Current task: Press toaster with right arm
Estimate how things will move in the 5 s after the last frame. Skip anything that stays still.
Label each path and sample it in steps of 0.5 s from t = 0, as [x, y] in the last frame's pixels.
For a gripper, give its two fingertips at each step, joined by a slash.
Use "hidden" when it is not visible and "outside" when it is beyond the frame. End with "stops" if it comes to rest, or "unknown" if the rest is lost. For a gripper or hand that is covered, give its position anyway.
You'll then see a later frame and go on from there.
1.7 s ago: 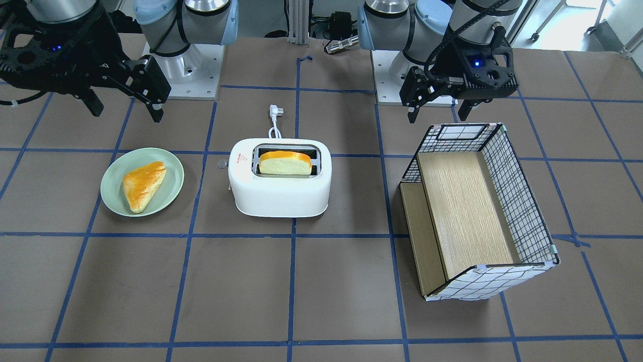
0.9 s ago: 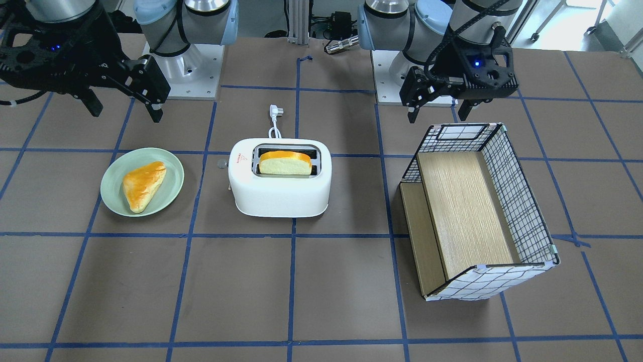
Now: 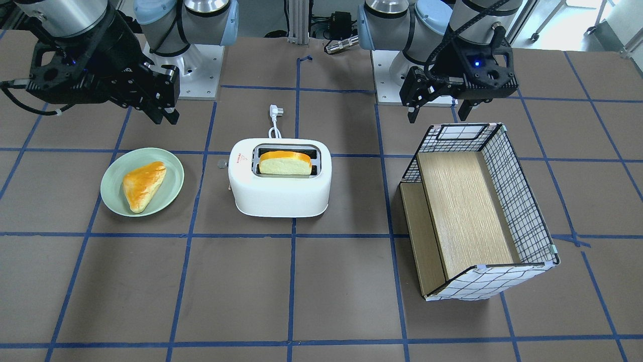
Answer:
robot's right gripper: [174, 121]/[155, 120] [191, 121]/[190, 121] [208, 132]/[208, 132] [204, 147]/[204, 147] [215, 155]/[215, 155] [222, 158]/[222, 158] [223, 160]/[223, 160] [223, 162]/[223, 162] stops

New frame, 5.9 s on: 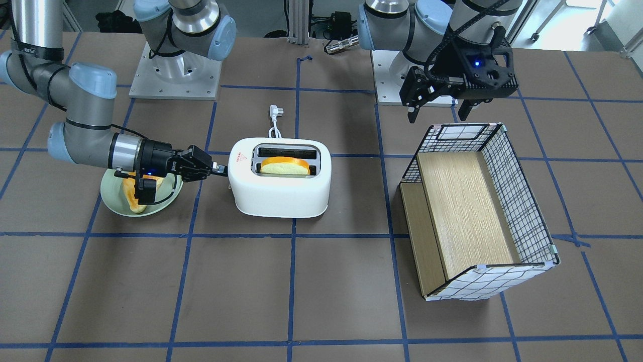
robot's right gripper: [227, 172]/[227, 172] [228, 174]/[228, 174] [228, 175]/[228, 175] [228, 174]/[228, 174] [224, 173]/[224, 173] [212, 173]/[212, 173] [174, 171]/[174, 171] [122, 154]/[122, 154] [107, 146]/[107, 146] stops

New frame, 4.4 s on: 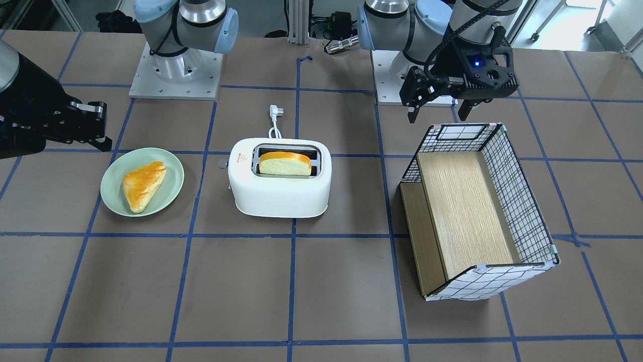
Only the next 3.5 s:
robot's right gripper: [107, 146]/[107, 146] [107, 145]/[106, 145] [107, 141]/[107, 141] [131, 146]/[130, 146] [136, 158]/[134, 158] [150, 163]/[112, 161] [157, 161]/[100, 157] [157, 159]/[100, 156]

